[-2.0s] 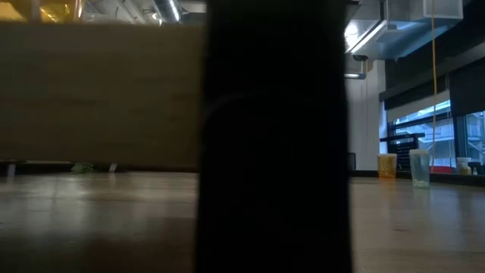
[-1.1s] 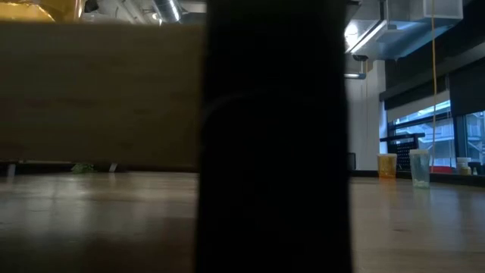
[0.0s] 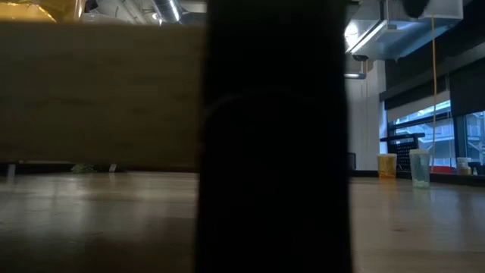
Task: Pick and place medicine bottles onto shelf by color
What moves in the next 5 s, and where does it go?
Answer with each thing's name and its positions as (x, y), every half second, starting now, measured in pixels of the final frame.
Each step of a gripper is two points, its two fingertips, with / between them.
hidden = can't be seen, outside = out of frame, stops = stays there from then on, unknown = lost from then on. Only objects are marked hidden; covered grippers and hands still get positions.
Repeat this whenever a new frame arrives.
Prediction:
black robot gripper: outside outside outside outside outside (483, 95)/(483, 95) (483, 84)/(483, 84) (482, 74)/(483, 74) (476, 108)/(483, 108) (480, 148)/(483, 147) (480, 201)/(483, 196)

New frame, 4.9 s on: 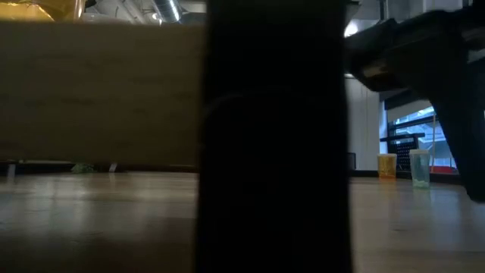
teal translucent pill bottle: hidden hidden hidden (479, 127) (455, 47) hidden hidden hidden hidden hidden hidden
black robot gripper: (479, 201)/(483, 196) (483, 202)/(483, 197) (483, 202)/(483, 197) (457, 166)/(483, 162) (425, 76)/(481, 75) outside outside outside outside outside outside

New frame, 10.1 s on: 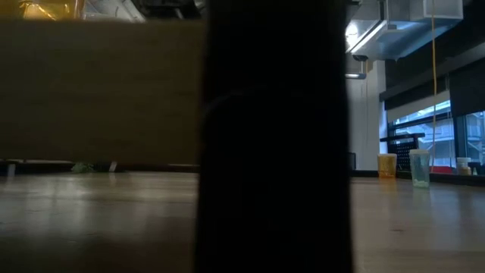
wooden shelf with black legs: (186, 106) (186, 106) (186, 106) (186, 106) (186, 106) (186, 106) (186, 106) (186, 106) (186, 106) (165, 110) (142, 113)

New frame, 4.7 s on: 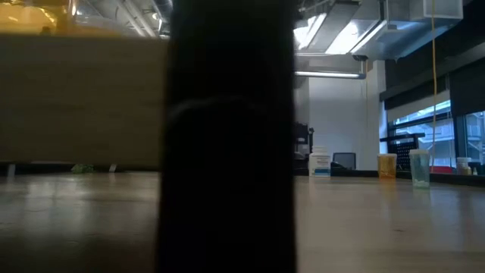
wooden shelf with black legs: (155, 111) (134, 115) (125, 116) stops

